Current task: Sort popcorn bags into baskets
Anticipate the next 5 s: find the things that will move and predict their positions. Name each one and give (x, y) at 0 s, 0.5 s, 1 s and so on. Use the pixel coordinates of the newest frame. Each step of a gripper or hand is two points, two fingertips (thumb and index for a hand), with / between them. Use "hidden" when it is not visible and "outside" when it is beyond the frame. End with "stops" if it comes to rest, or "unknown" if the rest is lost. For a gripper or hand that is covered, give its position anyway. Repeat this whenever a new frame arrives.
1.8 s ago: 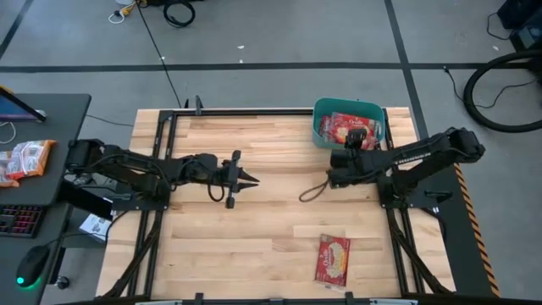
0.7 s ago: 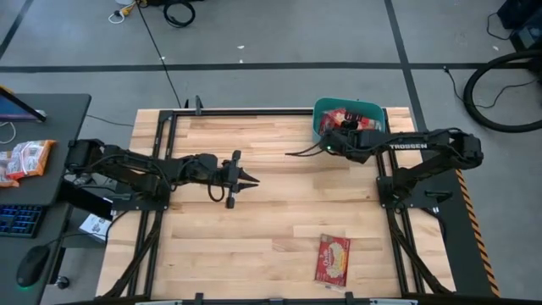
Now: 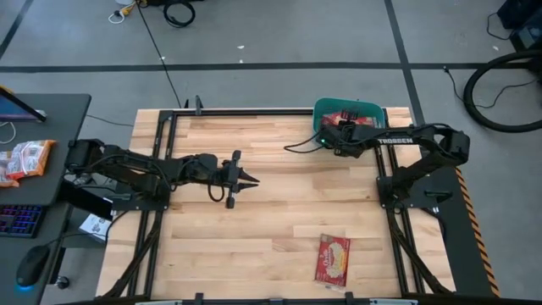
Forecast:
red popcorn bag: (333, 261) (333, 261) (333, 261) (328, 252) (323, 244) (318, 236) (309, 214) stops
robot's left gripper: (260, 182)/(260, 185) (260, 182)/(259, 185) (260, 182)/(259, 185) (261, 197)/(260, 199) (263, 198)/(262, 201) (266, 197)/(265, 200) (269, 199)/(268, 202) (285, 207)/(284, 210) (297, 210)/(296, 216) stops
robot's right gripper: (343, 127)/(344, 124) (349, 133)/(352, 121) (349, 145)/(354, 134) (326, 195)/(328, 184) (326, 252)/(325, 239) (317, 231)/(318, 223) (309, 201)/(310, 194) (334, 210)/(335, 204) (328, 224)/(328, 217) (325, 226)/(324, 219) (324, 226)/(322, 217)

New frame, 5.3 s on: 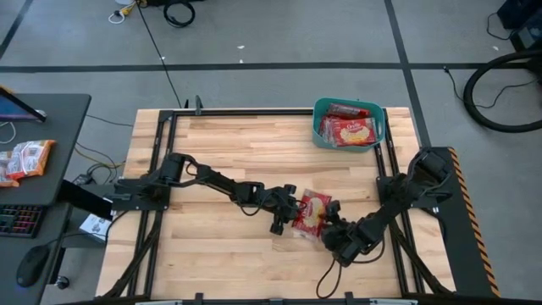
red popcorn bag: (312, 214) (310, 213) (320, 188) (333, 157) (341, 137) (343, 135) (346, 133) (347, 132) (350, 132) stops
robot's left gripper: (298, 213)/(297, 219) (295, 212)/(293, 218) (288, 207)/(287, 211) (276, 198)/(276, 200) (270, 196)/(270, 199) stops
robot's right gripper: (321, 223)/(319, 215) (315, 220)/(315, 216) (325, 200)/(325, 199) (339, 163)/(339, 162) (344, 139)/(345, 138) (355, 125)/(356, 123) (347, 136)/(350, 128) (345, 149)/(347, 141) (340, 163)/(341, 154) (338, 167)/(339, 160) (340, 153)/(341, 148)

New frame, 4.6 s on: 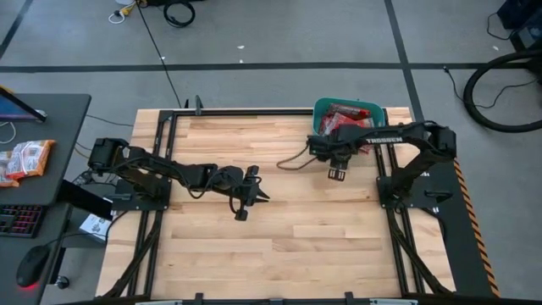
red popcorn bag: (351, 134) (354, 131) (356, 128) (358, 124) stops
robot's left gripper: (270, 198)/(269, 201) (268, 199)/(268, 202) (268, 199)/(268, 202) (268, 199)/(267, 202) (267, 199)/(267, 201) (262, 191)/(261, 194) (239, 170)/(239, 173) (219, 163)/(219, 166) (211, 164)/(211, 165) stops
robot's right gripper: (339, 164)/(340, 157) (342, 150)/(343, 145) (345, 152)/(347, 147) (360, 145)/(362, 140) (360, 146)/(363, 142) (326, 154)/(328, 151) (322, 157)/(322, 154) (327, 156)/(328, 153) stops

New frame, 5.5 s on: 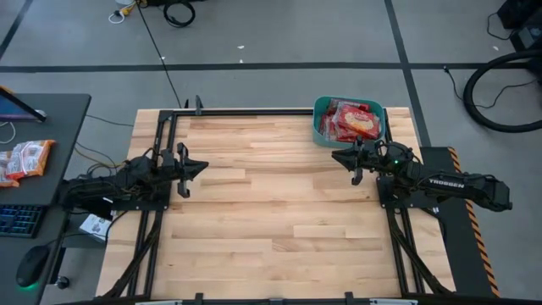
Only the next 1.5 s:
human hand: outside (2, 268)/(19, 267) (8, 269)/(25, 253) (11, 270)/(28, 255)

